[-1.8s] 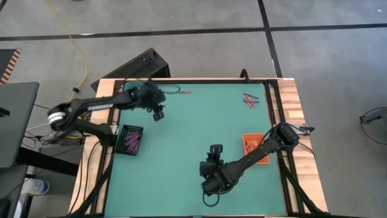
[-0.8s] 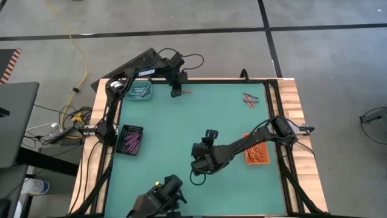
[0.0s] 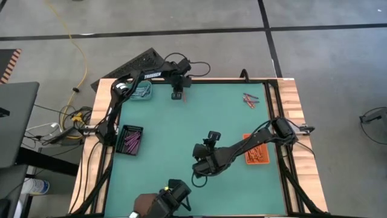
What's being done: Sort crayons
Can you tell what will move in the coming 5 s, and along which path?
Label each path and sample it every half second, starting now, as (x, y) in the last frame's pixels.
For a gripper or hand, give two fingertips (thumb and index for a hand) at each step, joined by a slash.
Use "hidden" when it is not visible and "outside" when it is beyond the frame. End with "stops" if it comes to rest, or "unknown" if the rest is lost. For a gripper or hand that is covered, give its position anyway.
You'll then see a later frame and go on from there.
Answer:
orange crayon: (184, 96) (184, 97) (184, 97) (184, 97) hidden hidden hidden hidden (168, 102) (156, 106) (158, 116)
human hand: (154, 205)/(160, 194) (162, 203)/(160, 192) (171, 202)/(160, 189) (169, 205)/(158, 192) (169, 208)/(158, 196) (176, 213)/(165, 202) outside outside outside outside outside
robot's left gripper: (179, 91)/(179, 92) (181, 90)/(179, 94) (186, 95)/(183, 98) (182, 100)/(180, 102) (182, 102)/(181, 103) (188, 104)/(188, 104) (197, 107)/(197, 107) (193, 96)/(193, 96) (173, 104)/(173, 104) (161, 107)/(161, 107) (159, 115)/(159, 115)
robot's right gripper: (202, 143)/(204, 139) (203, 143)/(205, 138) (215, 146)/(217, 141) (217, 148)/(219, 143) (217, 148)/(219, 144) (222, 147)/(224, 143) (222, 152)/(225, 147) (210, 151)/(211, 146) (185, 145)/(186, 139) (174, 131)/(175, 124) (169, 124)/(169, 118)

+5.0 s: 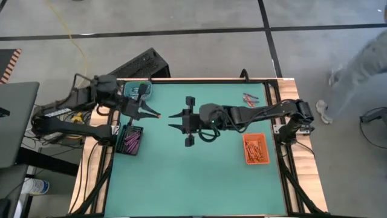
orange crayon: (158, 116) (162, 119) (166, 122) (169, 124) hidden hidden hidden hidden hidden hidden hidden
robot's left gripper: (159, 115)/(159, 115) (163, 117)/(163, 117) (169, 123)/(169, 123) (170, 124)/(170, 124) (176, 123)/(174, 127) (182, 134)/(180, 140) (188, 148)/(185, 154) (188, 153)/(185, 158) (186, 158)/(182, 163) stops
robot's right gripper: (169, 124)/(169, 118) (168, 126)/(168, 119) (169, 125)/(168, 119) (170, 122)/(170, 120) (175, 123)/(175, 123) (202, 128)/(202, 128) (225, 136)/(225, 136) (239, 143)/(239, 143) (246, 153)/(246, 153) (258, 149)/(258, 149) (256, 147)/(258, 147)

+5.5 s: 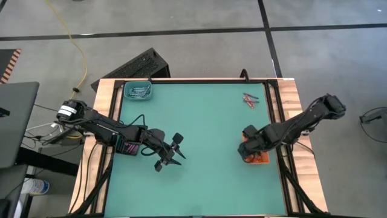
purple crayon: (252, 101) hidden hidden hidden hidden hidden hidden (241, 107) (218, 123) (199, 134) (191, 136)
robot's left gripper: (186, 159)/(182, 164) (185, 159)/(182, 164) (185, 159)/(181, 164) (185, 159)/(181, 164) (185, 159)/(182, 164) (185, 159)/(181, 164) (184, 159)/(181, 164) (185, 154)/(182, 160) (192, 142)/(190, 149) (191, 134)/(191, 141) (191, 131)/(191, 138)
robot's right gripper: (249, 148)/(254, 144) (239, 129)/(244, 125) (247, 116)/(251, 111) (251, 103)/(255, 99) (250, 105)/(253, 101) (250, 103)/(251, 102) (250, 100)/(250, 100) (243, 105)/(243, 105) (218, 125)/(218, 125) (200, 135)/(200, 135) (192, 138)/(192, 138)

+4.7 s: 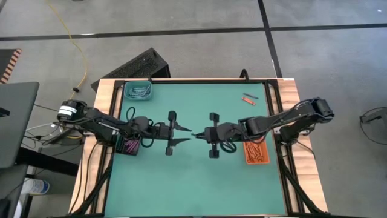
purple crayon: (194, 135) (189, 137) (188, 137) (182, 141) hidden hidden hidden hidden (134, 137) stops
robot's left gripper: (191, 131)/(191, 138) (191, 132)/(191, 139) (190, 139)/(190, 140) (187, 143)/(187, 143) (156, 137)/(156, 137) (136, 134)/(136, 134) (132, 136)/(134, 140) (157, 139)/(157, 144) (168, 154)/(167, 159) (174, 163)/(173, 168) (175, 163)/(173, 168)
robot's right gripper: (197, 137)/(197, 137) (190, 138)/(190, 138) (189, 138)/(189, 138) (194, 139)/(194, 135) (200, 138)/(200, 131) (198, 136)/(199, 130) (199, 137)/(200, 131) (220, 123)/(222, 118) (242, 104)/(245, 100) (250, 104)/(253, 100) (248, 104)/(250, 101)

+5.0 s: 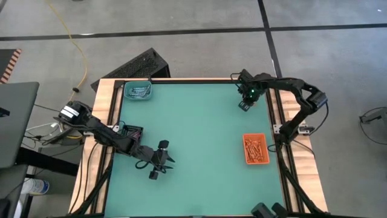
orange crayon: (248, 101) (248, 101) (248, 103) (246, 106) hidden hidden hidden hidden hidden hidden (255, 149)
robot's right gripper: (248, 104)/(250, 101) (247, 103)/(249, 100) (245, 107)/(247, 105) (246, 108)/(246, 108) (244, 113)/(244, 113) (246, 141)/(246, 141) (253, 151)/(253, 151) (252, 152)/(253, 151) (252, 152)/(253, 151) (252, 152)/(253, 151) (246, 142)/(247, 141)

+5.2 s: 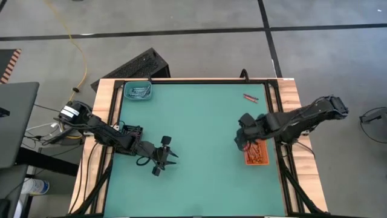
orange crayon: (250, 99) hidden hidden (250, 99) (250, 99) (250, 99) (247, 100) (244, 101) (240, 106) (237, 113) hidden
robot's right gripper: (243, 132)/(245, 131) (242, 108)/(243, 107) (249, 101)/(250, 100) (250, 101)/(251, 100) (251, 99)/(252, 98) (250, 98)/(251, 97) (248, 101)/(249, 100) (243, 99)/(244, 99) (241, 105)/(242, 104) (238, 114)/(238, 114) (235, 127)/(235, 127)

